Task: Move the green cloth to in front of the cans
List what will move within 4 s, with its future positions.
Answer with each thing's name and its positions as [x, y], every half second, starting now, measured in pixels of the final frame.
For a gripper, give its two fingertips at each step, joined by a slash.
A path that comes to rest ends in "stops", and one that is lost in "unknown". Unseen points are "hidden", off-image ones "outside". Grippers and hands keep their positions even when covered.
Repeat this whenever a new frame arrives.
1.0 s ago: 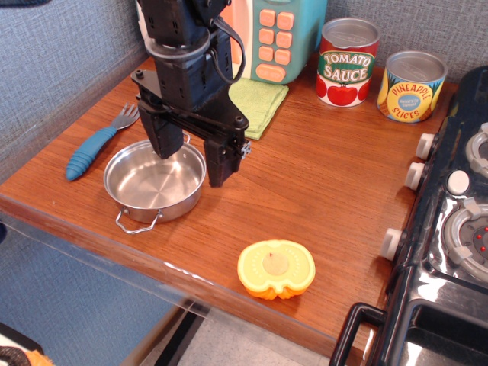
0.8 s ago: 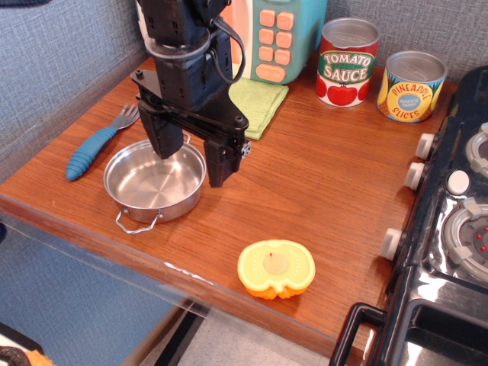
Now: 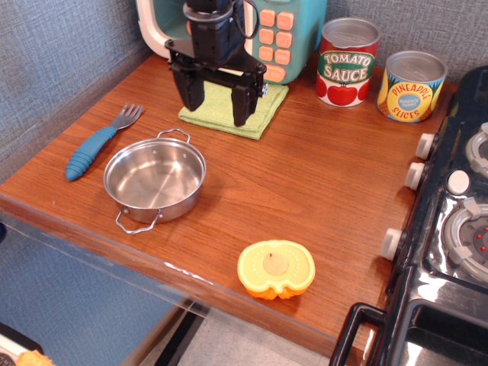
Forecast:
green cloth: [234, 105] [234, 105] [234, 105] [238, 108] [256, 119] [303, 137] [350, 155] [354, 158] [358, 162]
black robot gripper: [194, 109]/[240, 125] [206, 99]/[248, 111] [215, 101]/[255, 111] [219, 104]/[259, 114] [237, 114]/[278, 126] [283, 131]/[326, 145] [328, 147]/[374, 165] [329, 122]/[381, 140] [329, 80]/[390, 97]

